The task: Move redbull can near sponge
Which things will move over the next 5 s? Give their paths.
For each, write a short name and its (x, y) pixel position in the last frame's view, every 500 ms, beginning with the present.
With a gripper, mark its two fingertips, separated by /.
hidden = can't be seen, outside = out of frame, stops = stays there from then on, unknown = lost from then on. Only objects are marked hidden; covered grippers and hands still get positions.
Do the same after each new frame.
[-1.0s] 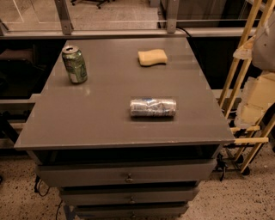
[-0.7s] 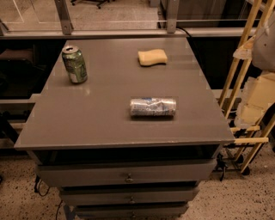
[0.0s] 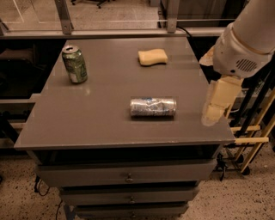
silver Red Bull can: (153, 107) (153, 107) (153, 107) (153, 107) (153, 107) (157, 98) (166, 78) (166, 75) (164, 64) (166, 56) (165, 58)
robot gripper: (208, 123)/(202, 62) (180, 127)/(177, 75) (166, 127)/(166, 84) (160, 125)/(161, 91) (157, 122)/(159, 95) (161, 110)/(164, 95) (170, 91)/(174, 76) (169, 88)/(173, 73) (165, 75)/(171, 63) (165, 66)/(171, 55) (164, 68)/(170, 58)

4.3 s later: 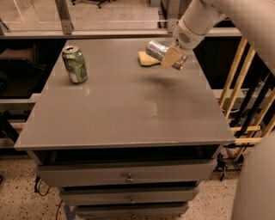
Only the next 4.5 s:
silver Red Bull can: (166, 55) (166, 58) (165, 60) (165, 63) (167, 66) (166, 67) stops
robot gripper: (165, 66)/(171, 55) (164, 68)/(170, 57) (163, 70)/(170, 59) (163, 72)/(169, 62) (164, 75)/(171, 65) (164, 76)/(170, 66) (161, 77)/(170, 64) (159, 78)/(171, 60) (156, 79)/(171, 56) (168, 78)/(182, 53)

